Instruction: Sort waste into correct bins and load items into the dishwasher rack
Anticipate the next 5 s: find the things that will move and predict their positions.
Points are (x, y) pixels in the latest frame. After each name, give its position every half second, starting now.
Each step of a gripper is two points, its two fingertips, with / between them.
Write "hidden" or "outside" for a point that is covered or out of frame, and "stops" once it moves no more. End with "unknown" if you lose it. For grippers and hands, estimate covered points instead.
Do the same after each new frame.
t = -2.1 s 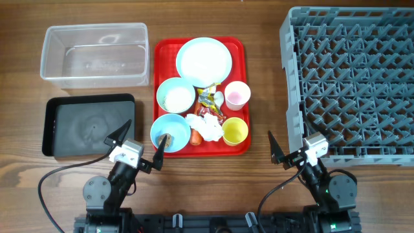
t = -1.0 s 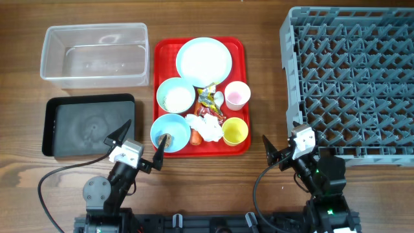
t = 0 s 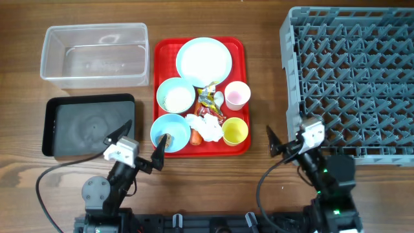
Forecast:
crumpled white napkin: (205, 127) (205, 127) (205, 127) (205, 127) (206, 128) (196, 118) (140, 62) (113, 64) (100, 74) stops
robot's left gripper: (132, 121)/(164, 134) (126, 94)/(159, 101) (152, 93)/(179, 91) (186, 112)/(214, 120) (194, 118)/(208, 123) (204, 116)/(204, 116) (141, 49)/(141, 49) (89, 52)/(120, 42) (162, 68)/(191, 72) (202, 98)/(224, 113) (207, 101)/(224, 112)
robot's right gripper: (267, 127)/(298, 113) (273, 94)/(308, 77) (263, 86)/(293, 75) (262, 87)/(292, 76) (262, 88)/(292, 78) (262, 88)/(292, 78) (263, 88)/(292, 78) (261, 89)/(291, 80) (261, 91)/(290, 83) stops

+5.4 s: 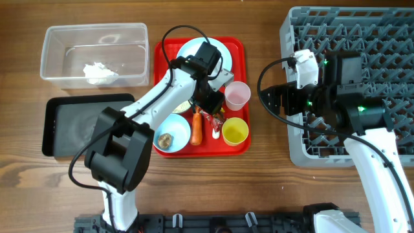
yellow foil wrapper: (211, 100) (172, 85) (132, 69) (109, 60) hidden (77, 56) (77, 56) (77, 56) (77, 56) (77, 56) hidden
red wrapper: (212, 118) (188, 107) (164, 96) (148, 93) (144, 105) (144, 107) (144, 107) (144, 107) (144, 110) (142, 113) (134, 66)
robot's left gripper: (211, 104)/(220, 110) (214, 111)/(214, 111) (201, 70)/(201, 70) (96, 35)/(97, 35) (110, 62)/(135, 57) (142, 97)/(163, 95) (134, 93)/(155, 90) (136, 94)/(156, 91) (144, 95)/(148, 94) (146, 100)/(146, 100) (131, 42)/(131, 42)

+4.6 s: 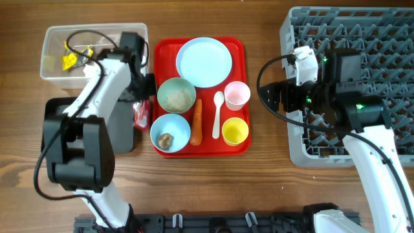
red wrapper: (141, 113) (129, 64) (107, 56) hidden (114, 53) stops
green bowl: (177, 95) (177, 95) (177, 95) (177, 95) (177, 95) (175, 97) (173, 99) (154, 91) (117, 118) (112, 120) (116, 115)
white rice: (177, 100) (177, 100) (177, 100) (177, 100) (177, 100) (176, 101) (174, 104) (154, 95) (116, 121) (107, 125) (108, 128)
robot's left gripper: (146, 95)/(146, 95) (118, 34)/(118, 34) (90, 37)/(120, 28) (138, 76)/(164, 70) (184, 91)/(206, 95) (186, 102)/(198, 105) (191, 102)/(191, 102) (171, 84)/(171, 84) (131, 105)/(131, 105) (120, 111)/(120, 111) (112, 104)/(112, 104)

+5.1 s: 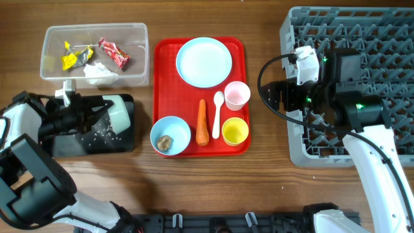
green bowl: (117, 114) (112, 111) (108, 108) (105, 103) (111, 92) (157, 67) hidden (175, 96) stops
robot's left gripper: (113, 103)/(113, 103) (112, 95)/(112, 95) (97, 95)/(97, 95) (91, 95)/(91, 95) (97, 88)/(97, 88) (179, 71)/(179, 71) (192, 96)/(192, 96) (190, 96)/(193, 97) (181, 89)/(195, 92) (186, 135)/(199, 137) (190, 140)/(191, 140)

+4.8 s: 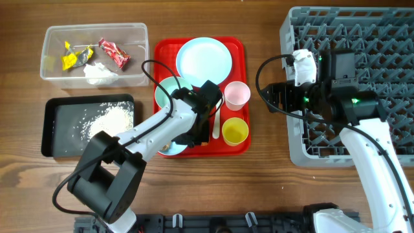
blue bowl: (170, 135) (166, 141) (123, 123) (79, 104) (70, 103) (61, 101) (61, 100) (63, 94) (63, 77) (148, 104) (173, 129)
brown food lump: (164, 143) (160, 148) (120, 129) (79, 111) hidden hidden hidden (67, 117) (69, 126) hidden (69, 126)
robot's left gripper: (189, 142)/(193, 142) (186, 143)/(186, 143) (150, 107)/(150, 107) (84, 96)/(84, 96) (64, 99)/(64, 99) (60, 99)/(60, 99) (60, 97)/(60, 97) (54, 100)/(54, 100) (64, 80)/(64, 80) (162, 100)/(162, 100) (193, 132)/(193, 132)

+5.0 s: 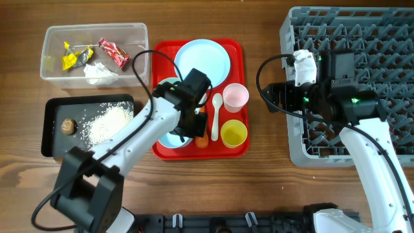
orange carrot: (202, 126) (202, 126) (202, 126) (202, 126) (202, 126) (202, 126) (199, 117) (158, 104) (90, 107) (69, 122) (78, 126)
robot's left gripper: (193, 132)/(193, 132) (182, 134)/(194, 136) (194, 117)/(210, 119) (198, 127)/(214, 128) (197, 129)/(212, 130) (202, 131)/(207, 131) (206, 120)/(212, 120) (155, 108)/(162, 107) (87, 114)/(93, 111) (76, 133)/(81, 129) (75, 134)/(85, 124)

